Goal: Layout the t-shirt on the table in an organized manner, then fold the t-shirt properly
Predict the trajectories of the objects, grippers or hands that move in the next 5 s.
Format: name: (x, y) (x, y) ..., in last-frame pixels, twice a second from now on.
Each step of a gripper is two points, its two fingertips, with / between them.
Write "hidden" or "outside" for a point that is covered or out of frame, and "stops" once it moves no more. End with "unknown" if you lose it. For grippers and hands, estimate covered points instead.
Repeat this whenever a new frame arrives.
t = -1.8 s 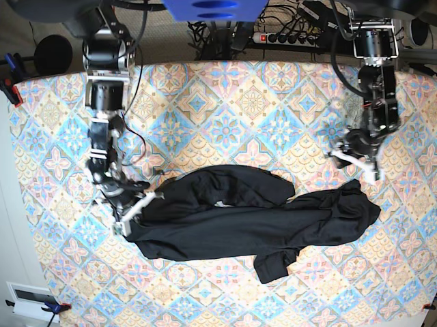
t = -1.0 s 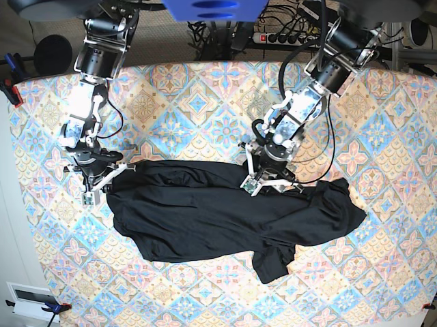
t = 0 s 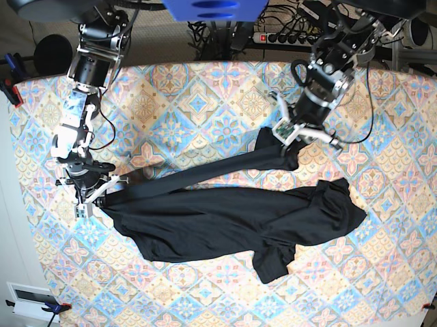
black long-sleeved t-shirt: (234, 215) (231, 206) (222, 206) (218, 205) (217, 206) (216, 205) (217, 208) (220, 207) (221, 203) (213, 198) (208, 199)
robot's left gripper: (285, 157)/(285, 156) (322, 146)/(321, 145) (280, 126)/(280, 126) (270, 128)/(256, 120) (246, 136)/(232, 128) (236, 134)/(235, 133) (292, 141)/(291, 141) (312, 126)/(311, 125) (314, 105)/(310, 102) (301, 118)/(287, 107) (278, 118)/(271, 114)
robot's right gripper: (103, 199)/(102, 199) (93, 200)/(93, 200) (78, 201)/(78, 201) (77, 201)/(76, 201) (77, 201)/(77, 201) (77, 201)/(77, 201) (77, 200)/(77, 200) (78, 201)/(78, 201) (78, 190)/(77, 190) (62, 189)/(62, 189) (63, 189)/(63, 189)

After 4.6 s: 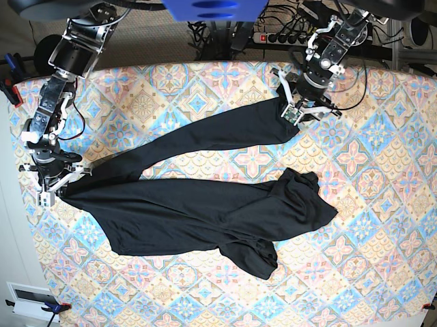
black long-sleeved t-shirt: (211, 198) (207, 199) (203, 200) (197, 189) (195, 184) (195, 184) (194, 184) (195, 185) (201, 189) (199, 186) (198, 185)
robot's left gripper: (297, 120)/(283, 110) (280, 112)/(279, 111) (333, 108)/(332, 108) (343, 85)/(343, 84) (346, 127)/(343, 126) (306, 176)/(298, 176) (299, 185)/(282, 185) (324, 234)/(323, 234) (373, 272)/(369, 273) (359, 223)/(344, 223) (351, 191)/(335, 191)
robot's right gripper: (62, 189)/(62, 189) (63, 189)/(63, 189) (64, 173)/(64, 173) (75, 153)/(75, 153) (74, 155)/(74, 155) (74, 154)/(74, 154) (74, 156)/(74, 156) (73, 159)/(72, 159) (75, 166)/(75, 166) stops

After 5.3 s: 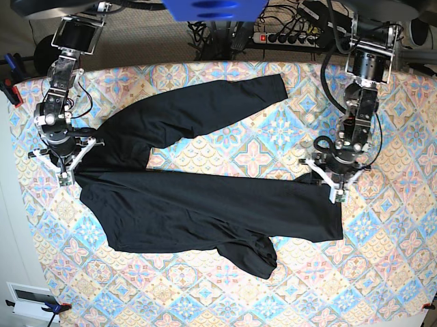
black long-sleeved t-shirt: (198, 185) (198, 185) (198, 183) (204, 173) (211, 163) (216, 156) (221, 151) (221, 151) (221, 151) (221, 151) (227, 158)
robot's left gripper: (331, 186)/(316, 185) (310, 181)/(295, 179) (306, 180)/(305, 179) (347, 129)/(346, 129) (374, 97)/(373, 96) (374, 87)/(370, 84) (386, 142)/(373, 143) (347, 177)/(335, 179) (341, 172)/(329, 175) (337, 179)/(335, 179) (345, 215)/(345, 215)
robot's right gripper: (72, 166)/(71, 166) (72, 166)/(71, 166) (70, 167)/(70, 167) (70, 167)/(69, 167) (53, 175)/(53, 175) (65, 175)/(65, 175) stops

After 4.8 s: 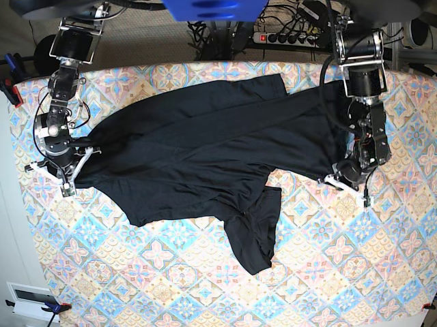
black long-sleeved t-shirt: (221, 151) (236, 168) (232, 163) (234, 164) (234, 164) (236, 161) (244, 153) (249, 151) stops
robot's left gripper: (336, 188)/(335, 189) (376, 248)/(376, 249) (404, 234)/(397, 239) (377, 202)/(364, 205) (345, 160)/(331, 160) (354, 134)/(353, 134) (381, 121)/(380, 121) (382, 119)/(381, 119) (381, 117)/(380, 117) (378, 117)/(377, 117) (369, 113)/(369, 113)
robot's right gripper: (66, 176)/(65, 176) (66, 175)/(66, 175) (78, 169)/(78, 169) (88, 169)/(87, 169) (87, 169)/(87, 170) (86, 173)/(86, 174) (88, 155)/(87, 155) (99, 169)/(89, 173) (148, 215)/(141, 223) (172, 194)/(168, 204) (170, 191)/(165, 209)

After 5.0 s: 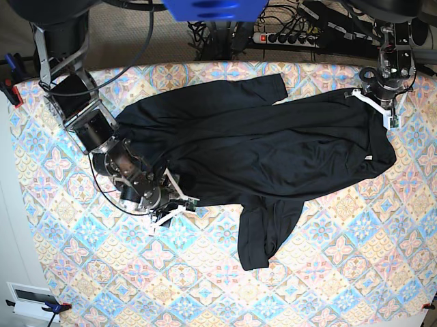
black long-sleeved t-shirt: (250, 150) (248, 150) (233, 162) (221, 171) (220, 171) (221, 170) (221, 170) (223, 169) (229, 168) stops
robot's left gripper: (369, 113)/(369, 113) (370, 113)/(369, 113) (366, 116)/(365, 116) (369, 122)/(368, 122) (377, 121)/(376, 121) (379, 120)/(367, 122) (367, 161)/(353, 165) (332, 158)/(324, 159) (382, 195)/(381, 195) outside (404, 163)/(403, 164)
robot's right gripper: (170, 191)/(165, 209) (171, 186)/(171, 188) (145, 238)/(144, 239) (104, 253)/(103, 253) (113, 239)/(106, 243) (133, 199)/(126, 204) (127, 195)/(119, 199) (130, 191)/(122, 195) (122, 167)/(114, 171) (130, 160)/(122, 165) (130, 153)/(121, 158)

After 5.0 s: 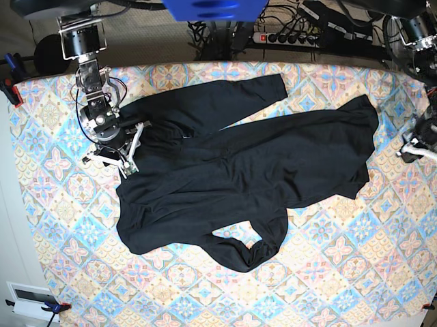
black long-sleeved t-shirt: (230, 168) (230, 168) (230, 168) (230, 168) (230, 168) (230, 168) (233, 174) (240, 183) (248, 191) stops
robot's left gripper: (404, 163)/(403, 164) (379, 166)/(371, 172) (364, 188)/(353, 196) (331, 203)/(331, 203) (342, 199)/(328, 204) (345, 182)/(330, 186) (338, 213)/(337, 213) (386, 288)/(385, 289) (400, 281)/(390, 285) (387, 198)/(378, 202) (376, 185)/(370, 187)
robot's right gripper: (130, 153)/(121, 158) (109, 155)/(96, 160) (108, 168)/(93, 173) (109, 167)/(94, 173) (109, 167)/(94, 173) (115, 166)/(100, 172) (115, 166)/(100, 172) (115, 166)/(100, 172) (122, 164)/(107, 171) (128, 162)/(113, 170) (137, 161)/(123, 168)

